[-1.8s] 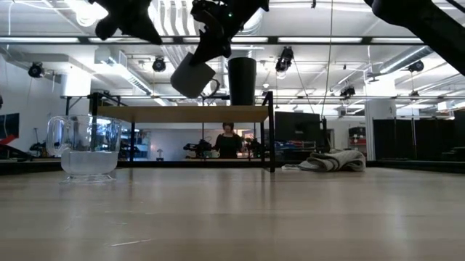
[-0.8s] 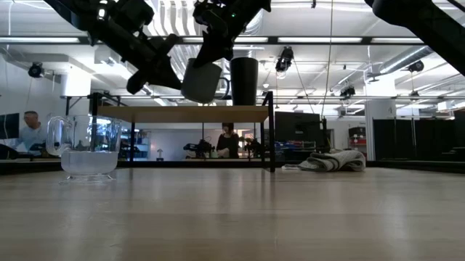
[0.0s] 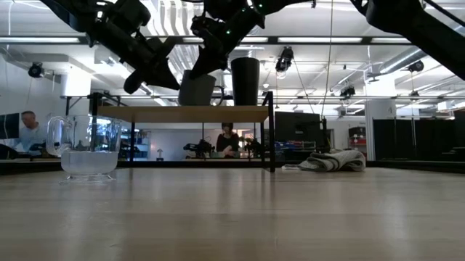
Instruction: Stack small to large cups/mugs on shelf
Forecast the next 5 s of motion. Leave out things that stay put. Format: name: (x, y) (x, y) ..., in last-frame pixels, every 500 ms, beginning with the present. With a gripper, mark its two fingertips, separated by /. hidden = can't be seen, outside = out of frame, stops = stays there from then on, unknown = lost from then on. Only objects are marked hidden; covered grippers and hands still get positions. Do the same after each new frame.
robot's left gripper: (180, 86)/(180, 86) (179, 87)/(179, 87) (175, 88)/(175, 88) (168, 37)/(168, 37) outside outside (103, 4)/(103, 4) (111, 28)/(111, 28) (133, 80)/(133, 80) (98, 63)/(98, 63) (78, 80)/(78, 80)
robot's right gripper: (188, 76)/(188, 76) (180, 68)/(182, 69) (182, 67)/(184, 69) (196, 2)/(198, 6) outside outside/(194, 5) outside outside outside/(185, 1) (194, 3)/(196, 9) (194, 10)/(196, 15)

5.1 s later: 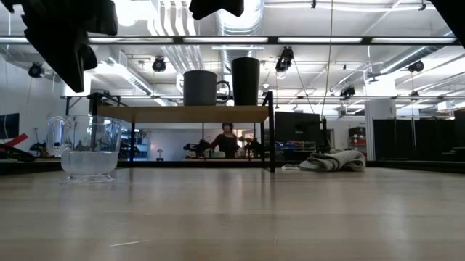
clear glass mug: (87, 148) (87, 148) (87, 148) (87, 148) (87, 148) (84, 147) (76, 135) (94, 100) (141, 69) (144, 87) (145, 91)
robot's left gripper: (78, 87)/(78, 87) (74, 103)/(74, 103) (75, 108)/(75, 108) (103, 79)/(103, 79) (83, 94)/(83, 94) (84, 109)/(84, 106) (73, 136)/(73, 136) (100, 71)/(100, 71) (139, 63)/(139, 63) (141, 90)/(141, 90) (143, 81)/(146, 80)
robot's right gripper: (194, 11)/(196, 16) (195, 11)/(197, 16) (195, 11)/(197, 16) (195, 11)/(197, 16) (196, 11)/(197, 16) (199, 13)/(200, 18) (201, 15)/(202, 20) (202, 20)/(203, 25) (203, 23)/(204, 28) stops

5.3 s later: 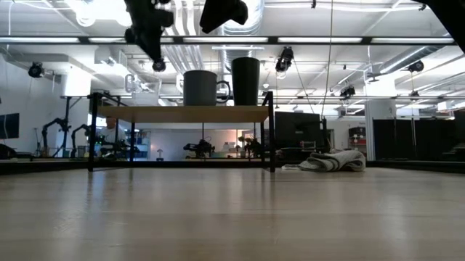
robot's left gripper: (155, 61)/(158, 60) (164, 39)/(164, 39) (166, 35)/(166, 34) (159, 21)/(159, 21) (164, 30)/(164, 30) (164, 29)/(164, 29) (164, 29)/(164, 29) (164, 30)/(164, 30) (163, 30)/(163, 30) (163, 28)/(163, 28) outside
robot's right gripper: (204, 27)/(205, 31) (201, 21)/(201, 21) (206, 43)/(206, 43) (206, 68)/(206, 68) (206, 72)/(206, 72) (202, 74)/(202, 74) (193, 68)/(193, 68) (190, 53)/(190, 53) (200, 33)/(202, 34) (242, 12)/(243, 14) outside

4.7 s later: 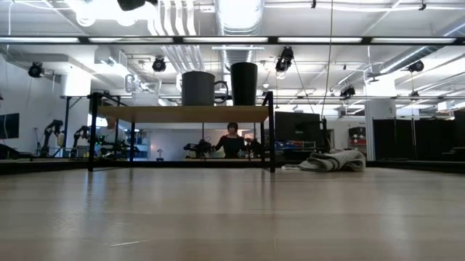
robot's left gripper: (156, 4)/(156, 4) outside outside outside outside outside outside outside outside (104, 2)/(104, 2) (115, 27)/(115, 27)
robot's right gripper: outside outside outside outside outside outside outside outside outside (373, 17)/(373, 17) (370, 25)/(369, 25)

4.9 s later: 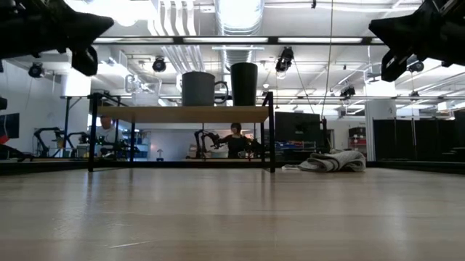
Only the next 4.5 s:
robot's left gripper: (114, 23)/(114, 23) (118, 40)/(118, 40) (120, 51)/(120, 51) stops

